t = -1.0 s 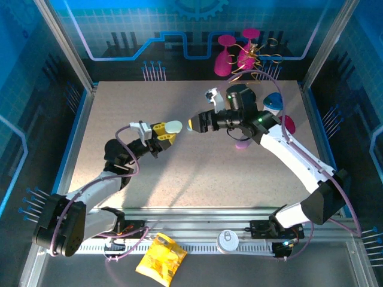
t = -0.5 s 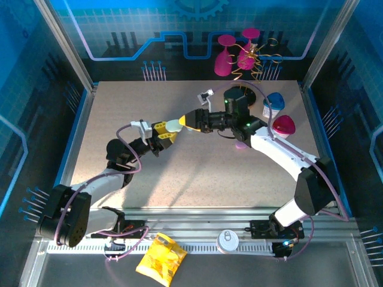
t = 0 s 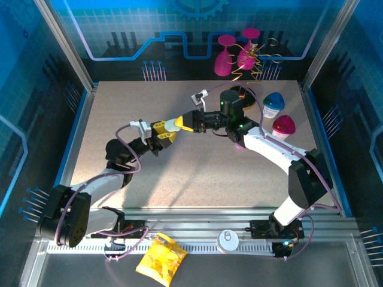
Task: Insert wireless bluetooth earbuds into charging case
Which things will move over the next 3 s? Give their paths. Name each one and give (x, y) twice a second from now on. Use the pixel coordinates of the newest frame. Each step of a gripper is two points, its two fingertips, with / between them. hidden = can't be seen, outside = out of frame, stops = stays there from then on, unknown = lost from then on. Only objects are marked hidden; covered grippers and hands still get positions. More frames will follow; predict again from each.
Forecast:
mint green oval earbud case: (173, 125) (186, 127) (203, 140) (209, 144) stops
robot's left gripper: (171, 123)/(175, 130) (166, 121)/(178, 140) (166, 136)/(179, 152) (165, 137)/(178, 153) (147, 128)/(166, 140) (120, 134)/(141, 136) (120, 134)/(139, 133)
robot's right gripper: (176, 123)/(177, 124) (188, 125)/(190, 126) (207, 136)/(210, 137) (206, 141)/(214, 143) (222, 131)/(242, 130) (244, 130)/(266, 129) (248, 137)/(268, 136)

